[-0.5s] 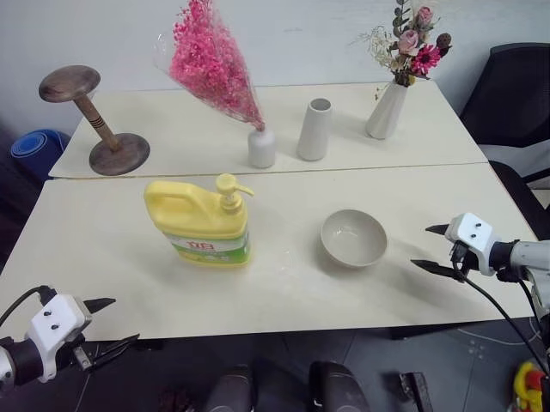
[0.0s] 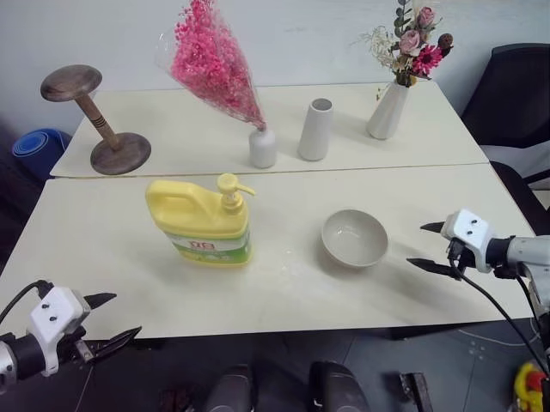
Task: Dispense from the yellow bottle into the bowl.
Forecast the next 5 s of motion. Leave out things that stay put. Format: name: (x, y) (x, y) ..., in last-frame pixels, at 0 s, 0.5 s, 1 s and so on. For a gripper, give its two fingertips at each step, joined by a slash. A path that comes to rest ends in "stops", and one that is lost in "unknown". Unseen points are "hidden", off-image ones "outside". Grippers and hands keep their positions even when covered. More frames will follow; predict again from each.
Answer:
grey ceramic bowl: (354, 239) (354, 239) (354, 239) (343, 231) (317, 213) (290, 194) (276, 189) (271, 191) (271, 199) (266, 203) (296, 225)
yellow pump bottle: (202, 223) (202, 223) (202, 223) (201, 223) (197, 222) (193, 222) (190, 221) (189, 221) (188, 221) stops
left gripper: (117, 294)/(143, 326) (159, 277)/(172, 322) (201, 260)/(201, 317) (218, 240)/(214, 292) (219, 207)/(216, 237) (220, 173)/(219, 183) (223, 174)/(223, 178) (223, 179)/(222, 183) (220, 183)/(218, 186) (235, 195)/(233, 199) (174, 123)/(180, 170)
right gripper: (419, 227)/(406, 259) (387, 239)/(378, 265) (354, 250)/(350, 270) (334, 252)/(332, 266) (316, 235)/(313, 250) (298, 219)/(294, 233) (289, 215)/(285, 231) (286, 219)/(283, 235) (284, 227)/(283, 242) (280, 230)/(278, 245) (304, 252)/(302, 264)

